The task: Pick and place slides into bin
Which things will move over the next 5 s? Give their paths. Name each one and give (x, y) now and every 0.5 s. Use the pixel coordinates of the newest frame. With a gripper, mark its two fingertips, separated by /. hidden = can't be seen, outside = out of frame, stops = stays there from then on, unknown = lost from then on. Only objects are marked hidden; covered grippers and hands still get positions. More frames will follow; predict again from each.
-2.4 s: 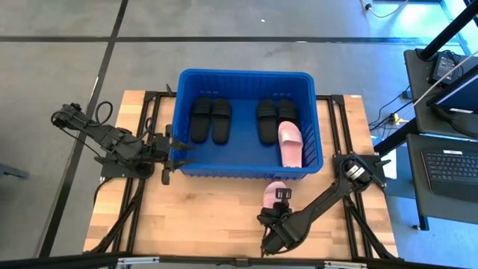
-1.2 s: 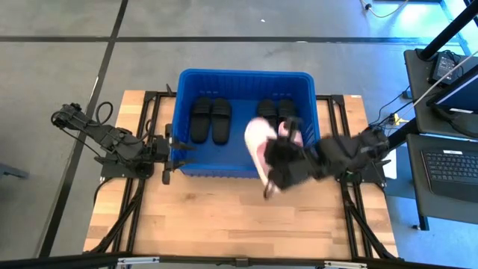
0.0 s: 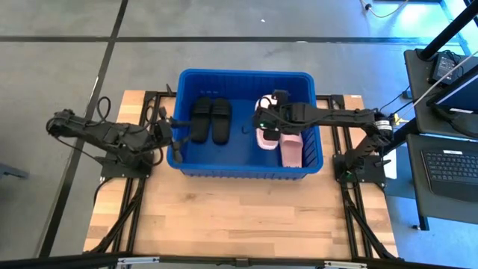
pink slide sandal: (267, 123) (268, 127) (268, 132) (268, 137) (267, 139) stops
left gripper: (194, 123)/(191, 137) (193, 118)/(192, 130) (193, 113)/(194, 123) (192, 108)/(195, 117) stops
right gripper: (267, 121)/(270, 118) (267, 125)/(270, 122) (267, 130)/(270, 127) (267, 134)/(270, 131) (267, 136)/(270, 133) (267, 138)/(271, 135) (267, 139)/(272, 136) (267, 139)/(273, 136) (267, 134)/(273, 132) (268, 129)/(273, 127) (268, 126)/(274, 124)

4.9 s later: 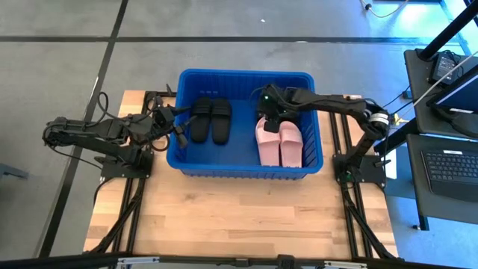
left gripper: (192, 108)/(196, 117) (192, 108)/(196, 117) (192, 108)/(196, 117) (192, 108)/(196, 117) (192, 108)/(196, 117) (192, 108)/(196, 117) (192, 108)/(196, 117) (191, 107)/(195, 115) (189, 99)/(193, 107) (187, 88)/(191, 96) (185, 80)/(189, 88)
right gripper: (268, 126)/(273, 124) (269, 127)/(274, 125) (268, 126)/(272, 124) (268, 126)/(272, 124) (270, 128)/(275, 127) (270, 130)/(275, 129) (271, 129)/(275, 127) (271, 126)/(276, 125) (278, 115)/(282, 112) (289, 100)/(291, 93) (291, 94)/(293, 87)

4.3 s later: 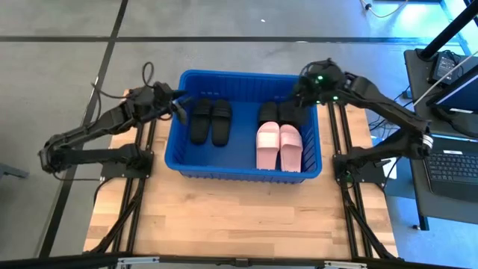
left gripper: (188, 91)/(191, 99) (186, 83)/(190, 91) (184, 75)/(188, 83) (182, 74)/(187, 82) (175, 86)/(179, 92) (167, 98)/(171, 103) (162, 103)/(168, 107) stops
right gripper: (288, 102)/(291, 96) (290, 96)/(292, 90) (293, 90)/(294, 84) (297, 91)/(298, 86) (305, 102)/(306, 97) (309, 109)/(311, 105) (312, 110)/(315, 106) (317, 106)/(321, 103) (317, 112)/(321, 110) (317, 114)/(320, 111) (319, 109)/(324, 107)

